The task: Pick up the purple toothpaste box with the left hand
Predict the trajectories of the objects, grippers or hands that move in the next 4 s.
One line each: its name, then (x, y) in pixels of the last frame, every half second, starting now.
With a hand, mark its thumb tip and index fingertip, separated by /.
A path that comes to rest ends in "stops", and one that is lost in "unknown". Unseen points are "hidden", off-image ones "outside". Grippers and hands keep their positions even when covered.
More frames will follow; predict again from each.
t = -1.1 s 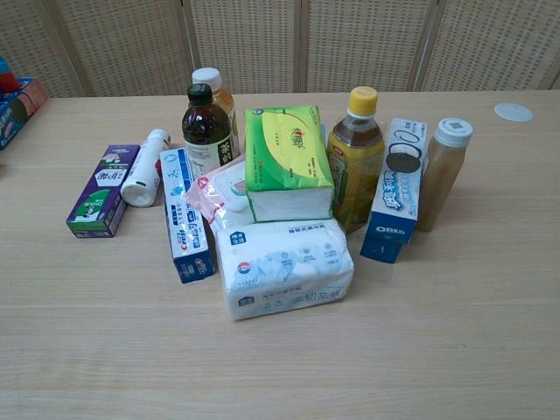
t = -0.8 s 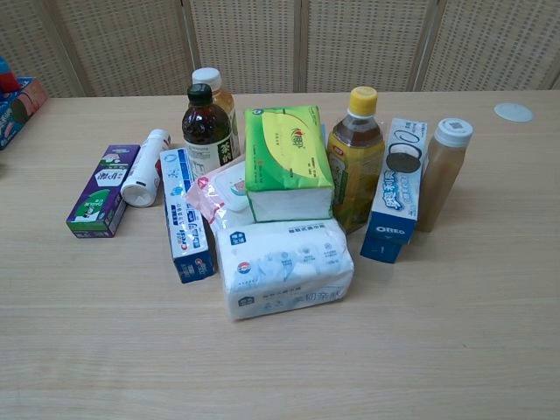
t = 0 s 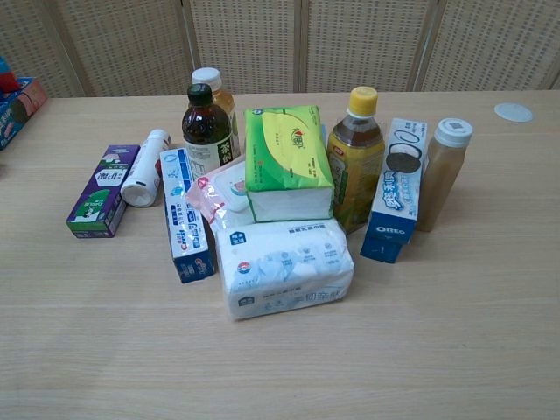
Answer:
purple toothpaste box: (104, 190) (104, 190) (104, 190) (104, 190) (104, 190) (81, 191) (96, 168) (109, 107) (105, 54)
small white bottle: (146, 169) (146, 169) (146, 169) (146, 169) (146, 169) (143, 166) (151, 164) (158, 161) (157, 161)
left robot hand: outside (0, 190)/(85, 160) (29, 203)/(128, 174) (51, 215)/(146, 192) (60, 224)/(142, 207) (59, 224)/(114, 208) (67, 191)/(115, 170) (71, 150)/(118, 123) outside

